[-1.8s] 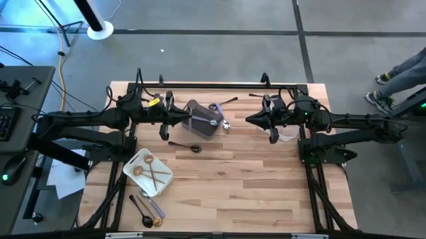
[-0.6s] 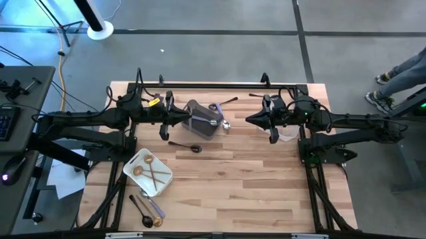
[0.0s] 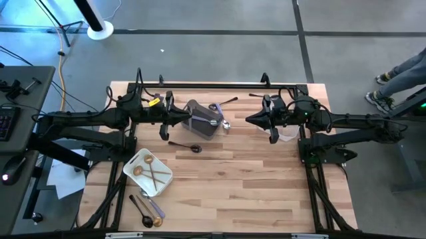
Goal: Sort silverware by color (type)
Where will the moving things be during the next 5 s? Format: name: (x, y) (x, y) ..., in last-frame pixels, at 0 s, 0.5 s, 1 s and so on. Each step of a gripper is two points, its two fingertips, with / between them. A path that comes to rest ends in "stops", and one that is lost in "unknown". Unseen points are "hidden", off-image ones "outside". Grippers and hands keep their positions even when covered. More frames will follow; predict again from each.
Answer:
robot's left gripper: (192, 114)/(192, 114) (192, 114)/(192, 114) (199, 110)/(199, 110) (209, 109)/(209, 109) (208, 116)/(208, 116) (205, 122)/(205, 122) (206, 120)/(205, 122) (203, 121)/(203, 124) (205, 119)/(204, 124) (207, 113)/(206, 120) (217, 95)/(217, 103)

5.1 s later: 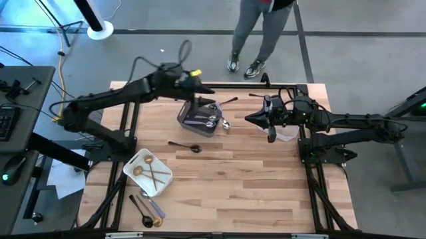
white plastic basket: (148, 173) (148, 173) (148, 173) (148, 173) (148, 173) (148, 173) (148, 173) (148, 173) (149, 173) (151, 170) (155, 165)
gold spoon: (151, 170) (151, 170) (151, 170) (151, 170) (151, 170) (151, 170) (151, 170) (152, 170) (152, 170) (154, 168) (160, 162)
gold spoon: (146, 175) (146, 175) (146, 175) (146, 175) (146, 175) (146, 175) (147, 175) (147, 174) (148, 174) (149, 172) (154, 167)
robot's left gripper: (214, 93)/(214, 101) (195, 104)/(195, 105) (186, 110)/(186, 110) (187, 113)/(187, 113) (187, 114)/(187, 114) (187, 114)/(187, 114) (177, 142)/(177, 142) (154, 164)/(154, 164) (155, 162)/(155, 162) (160, 158)/(160, 158) (166, 160)/(166, 160)
robot's right gripper: (245, 118)/(245, 118) (245, 116)/(245, 116) (246, 113)/(246, 113) (236, 112)/(236, 112) stops

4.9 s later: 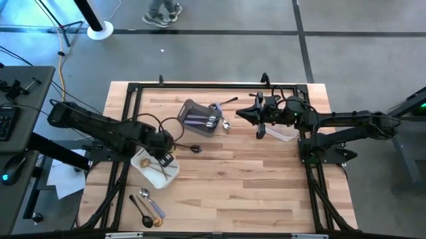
robot's left gripper: (164, 157)/(164, 157) (186, 131)/(186, 131) (196, 121)/(196, 121) stops

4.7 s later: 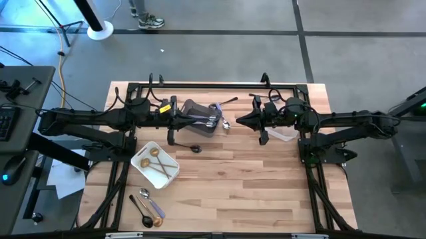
robot's left gripper: (197, 120)/(197, 120) (193, 139)/(193, 139) (163, 185)/(163, 185) (152, 209)/(151, 212) (151, 207)/(148, 215) (150, 205)/(148, 212) (149, 204)/(146, 211) (149, 202)/(146, 209) (149, 202)/(146, 209) (148, 205)/(148, 206) (149, 205)/(149, 205)

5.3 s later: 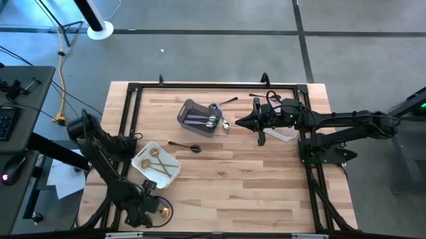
gold spoon: (154, 207) (157, 206) (183, 179) (196, 128) (196, 125) (197, 121) (197, 119) (196, 120) (187, 132) (168, 157) (161, 166)
robot's left gripper: (149, 206)/(148, 206) (154, 203)/(153, 204) (181, 173)/(181, 174) (199, 131)/(199, 132) (199, 125)/(199, 125) (199, 124)/(199, 124) (199, 123)/(199, 123) (199, 123)/(199, 123) (187, 136)/(187, 136) (157, 165)/(157, 165) (153, 166)/(153, 166)
robot's right gripper: (235, 123)/(235, 123) (235, 123)/(235, 123) (235, 123)/(235, 123) (236, 119)/(236, 119) (236, 122)/(236, 122) (226, 126)/(226, 126) (222, 124)/(222, 124) stops

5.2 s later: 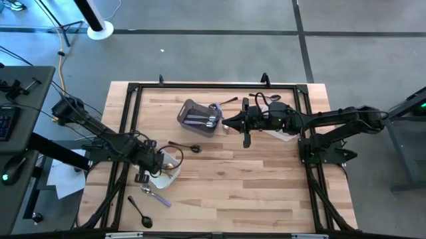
robot's left gripper: (153, 165)/(153, 165) (153, 166)/(153, 166) (154, 168)/(154, 168) (155, 167)/(154, 169) (155, 166)/(154, 170) (155, 165)/(154, 173) (166, 167)/(164, 175) (199, 124)/(199, 134) (206, 115)/(206, 117) (206, 120)/(206, 120) (207, 120)/(207, 120)

